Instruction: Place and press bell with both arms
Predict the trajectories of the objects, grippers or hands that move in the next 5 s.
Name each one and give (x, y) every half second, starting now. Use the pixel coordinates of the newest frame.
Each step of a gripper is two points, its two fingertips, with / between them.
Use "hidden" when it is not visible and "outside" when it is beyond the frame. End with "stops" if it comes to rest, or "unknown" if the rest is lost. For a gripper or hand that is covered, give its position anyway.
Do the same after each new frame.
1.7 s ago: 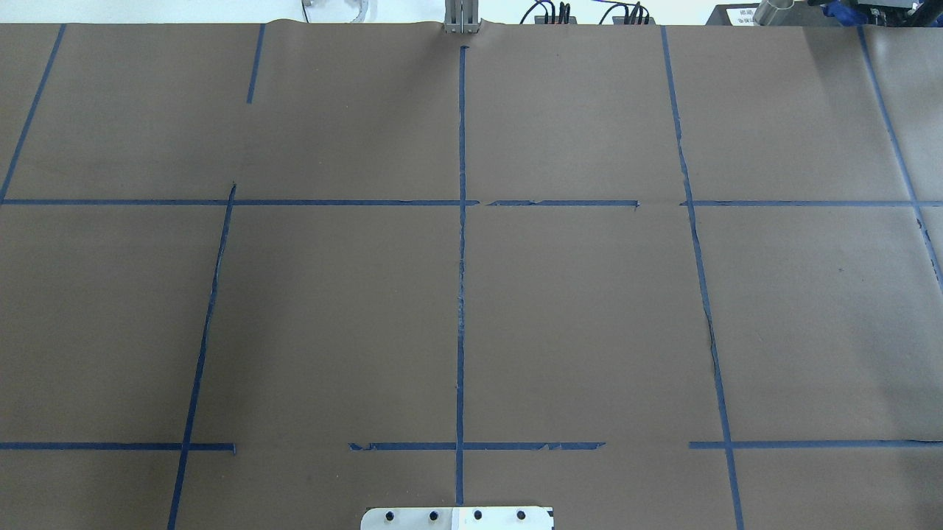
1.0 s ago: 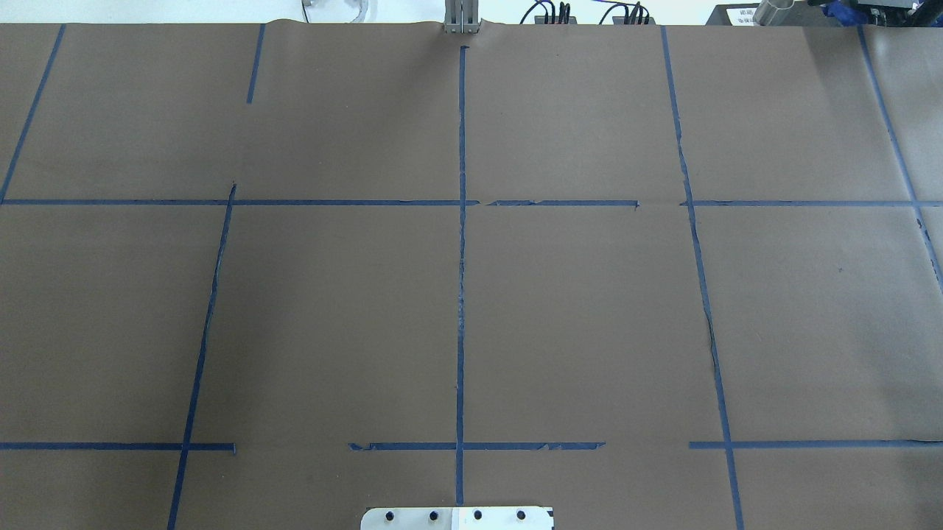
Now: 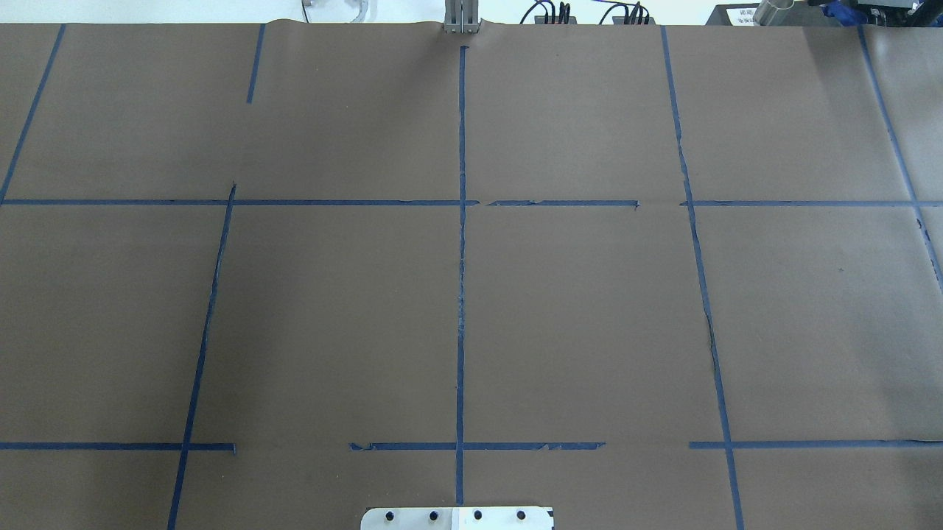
robot's left gripper: outside outside outside outside outside outside outside outside outside outside (20, 382)/(42, 392)

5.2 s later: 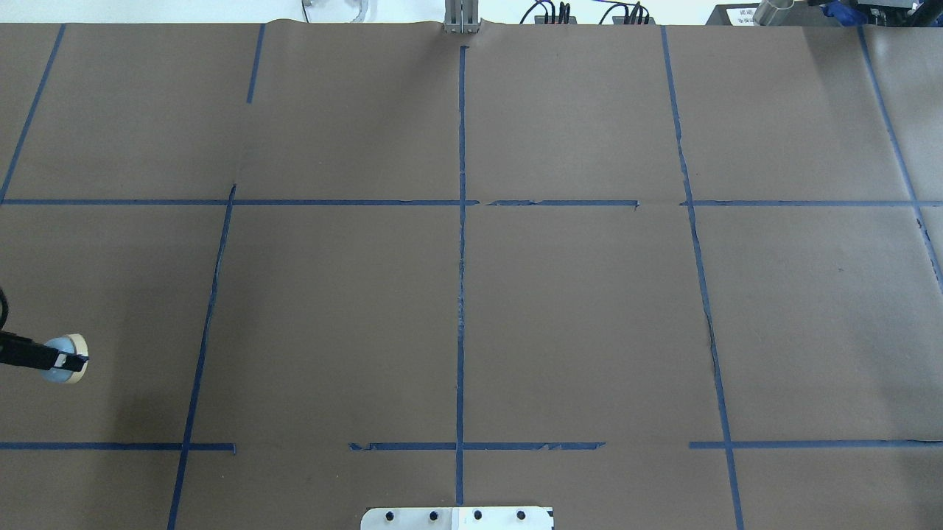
light blue call bell: (65, 359) (182, 299) (306, 278) (408, 273) (457, 257) stops
robot's left gripper: (70, 350)/(92, 358) (177, 289)/(203, 290) (299, 278)/(334, 275) (401, 275)/(440, 268) (437, 260)/(475, 251) (445, 255)/(482, 245) (445, 257)/(482, 248) (442, 259)/(483, 249) (439, 250)/(491, 236) (383, 258)/(440, 242) (338, 272)/(397, 254)
robot's right gripper: outside outside outside outside outside outside outside outside outside outside (798, 276)/(850, 263)

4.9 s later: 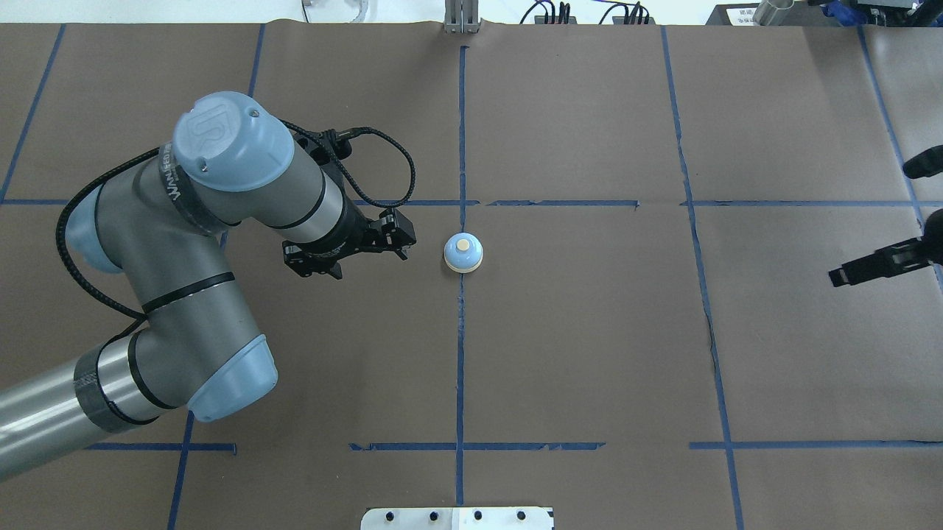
robot's left gripper: (342, 271)/(401, 254) (318, 279)/(378, 261) (282, 296)/(343, 278) (242, 313)/(305, 295) (239, 319)/(302, 301) (237, 322)/(300, 304) (236, 323)/(300, 304) (235, 323)/(299, 305) (235, 323)/(299, 305) (234, 323)/(298, 305) (215, 328)/(279, 314)
robot's right gripper: (827, 280)/(878, 265) (621, 281)/(677, 276) (487, 254)/(544, 255) (477, 241)/(495, 242) (473, 247)/(473, 247) (471, 249)/(471, 249) (464, 245)/(464, 245) (466, 246)/(466, 246) (455, 240)/(455, 240) (488, 232)/(488, 232) (610, 251)/(617, 252)

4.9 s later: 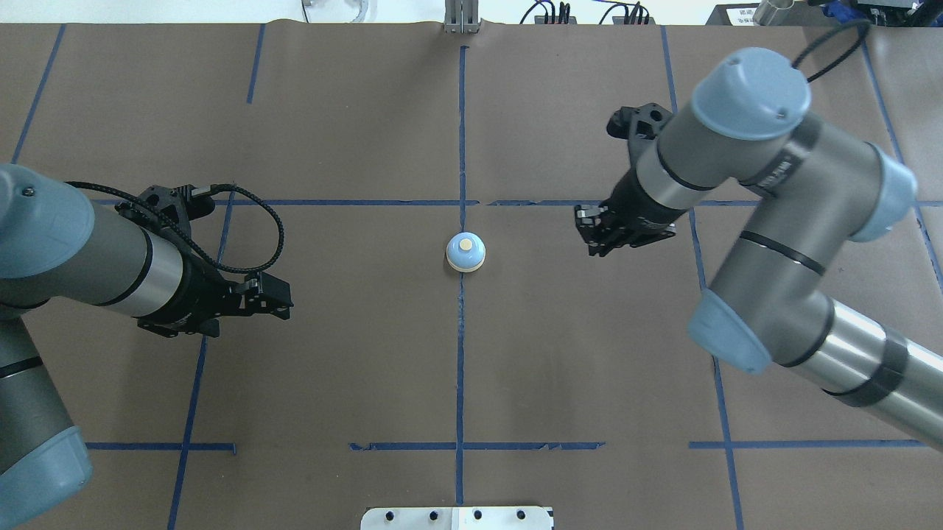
robot's left gripper: (220, 327)/(284, 312) (157, 328)/(222, 326) (8, 309)/(74, 324) outside outside outside outside outside outside outside outside
robot's right gripper: (593, 249)/(597, 249) (724, 253)/(764, 253) (906, 259)/outside outside outside stops

